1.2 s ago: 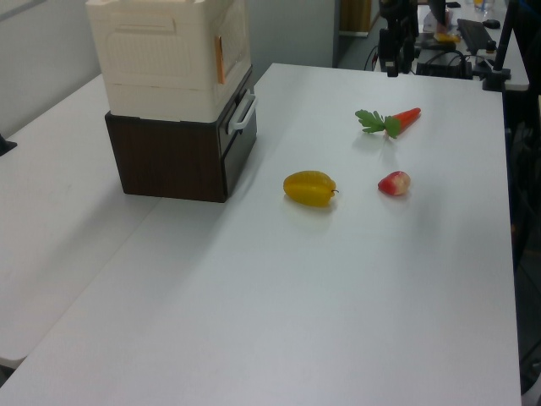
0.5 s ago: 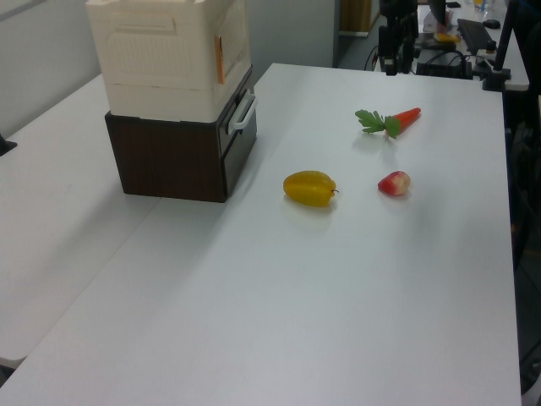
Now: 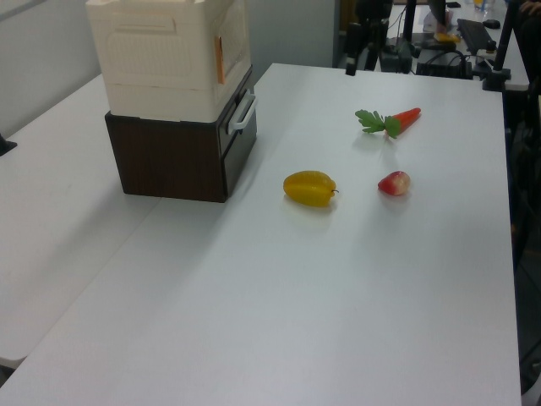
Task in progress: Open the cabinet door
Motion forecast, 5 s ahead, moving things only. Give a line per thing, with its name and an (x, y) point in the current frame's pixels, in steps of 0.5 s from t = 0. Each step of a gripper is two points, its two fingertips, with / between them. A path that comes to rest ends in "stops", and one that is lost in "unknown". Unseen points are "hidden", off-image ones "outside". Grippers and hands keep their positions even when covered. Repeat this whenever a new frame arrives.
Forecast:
cream cabinet door with orange handle: (231, 40) (231, 40) (231, 40) (229, 40) (227, 40) (226, 39) (226, 39) (236, 39) (253, 39) (283, 34) (294, 26)
gripper: (365, 68)/(347, 74) (303, 71)/(285, 75) (249, 51)/(230, 55) (229, 42)/(213, 48) (222, 41)/(207, 46) (215, 44)/(203, 47) (210, 44)/(206, 46) (225, 46)/(221, 48) (264, 44)/(261, 45) (339, 36)/(337, 37) (400, 22)/(387, 27)

